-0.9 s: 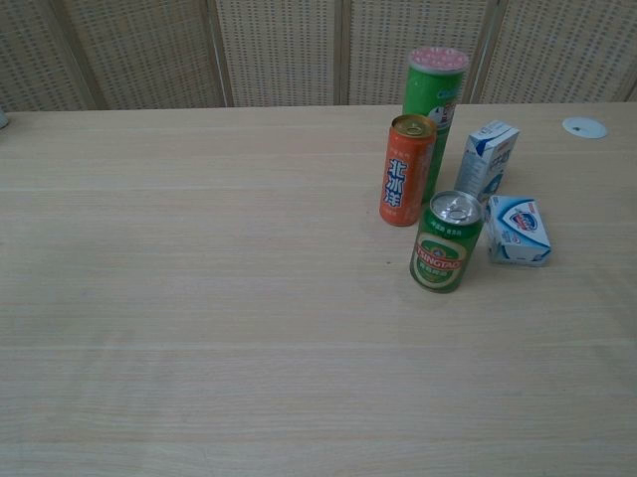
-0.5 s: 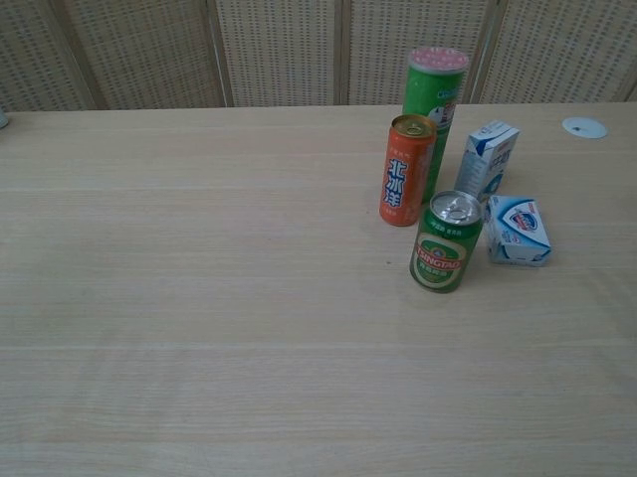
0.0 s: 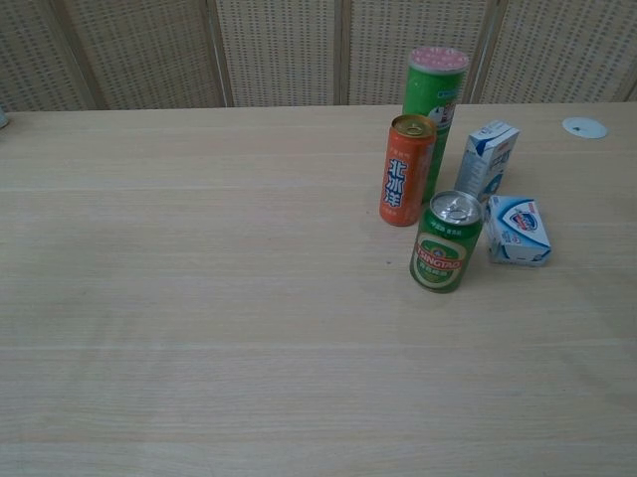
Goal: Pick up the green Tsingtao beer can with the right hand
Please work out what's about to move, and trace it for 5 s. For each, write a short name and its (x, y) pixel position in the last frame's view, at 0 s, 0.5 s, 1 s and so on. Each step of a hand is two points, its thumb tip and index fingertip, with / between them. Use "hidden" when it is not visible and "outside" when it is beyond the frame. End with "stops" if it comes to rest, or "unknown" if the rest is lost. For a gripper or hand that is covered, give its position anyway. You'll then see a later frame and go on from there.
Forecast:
five-fingered robot hand: outside outside outside (560, 192)/(542, 128) (541, 216)/(524, 148) (521, 241)/(498, 162) (483, 249)/(466, 169) (448, 258)/(431, 179) (426, 252)/(413, 179) (436, 253)/(417, 175) (434, 249)/(421, 168)

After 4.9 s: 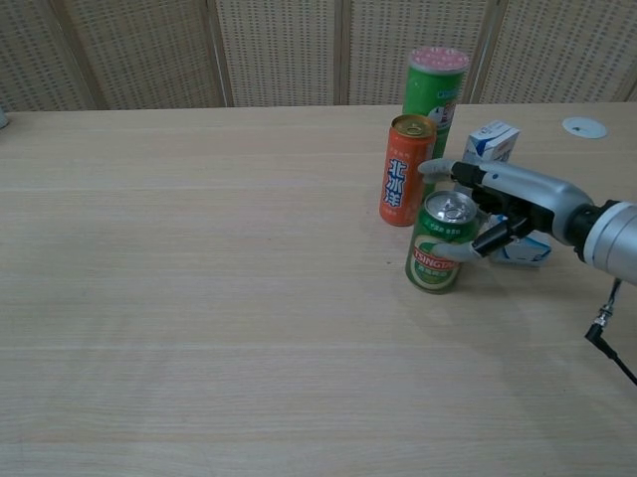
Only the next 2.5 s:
green Tsingtao beer can: (442, 241) (448, 240) (473, 207) (513, 150) (553, 70) (559, 34)
five-fingered robot hand: (433, 249)/(419, 169) (439, 245)/(427, 166) (464, 214)/(451, 139) (504, 156)/(489, 81) (549, 70)/(533, 11) (560, 28)/(545, 0)

